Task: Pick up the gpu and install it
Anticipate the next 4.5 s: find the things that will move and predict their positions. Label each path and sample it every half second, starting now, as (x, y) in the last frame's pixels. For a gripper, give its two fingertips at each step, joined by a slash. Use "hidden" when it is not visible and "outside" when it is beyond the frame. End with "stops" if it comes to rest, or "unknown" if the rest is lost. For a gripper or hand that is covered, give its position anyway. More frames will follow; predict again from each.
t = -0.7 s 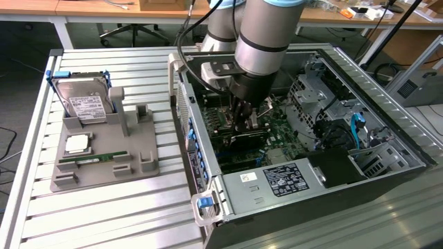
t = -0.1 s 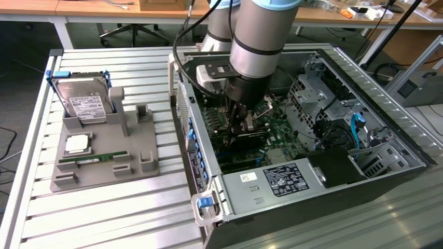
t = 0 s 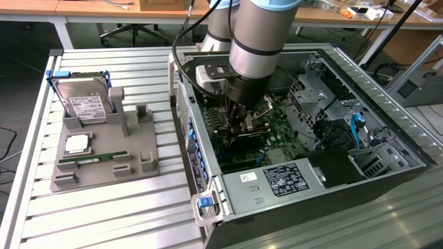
gripper: (231, 132)/(231, 133) (229, 134)/(229, 134) (228, 135)/(228, 135) (228, 135)/(228, 135) (231, 129)/(231, 129) (237, 128)/(238, 128) (247, 126)/(247, 127) (258, 125)/(258, 125) (265, 123)/(265, 123) (265, 123)/(265, 123)

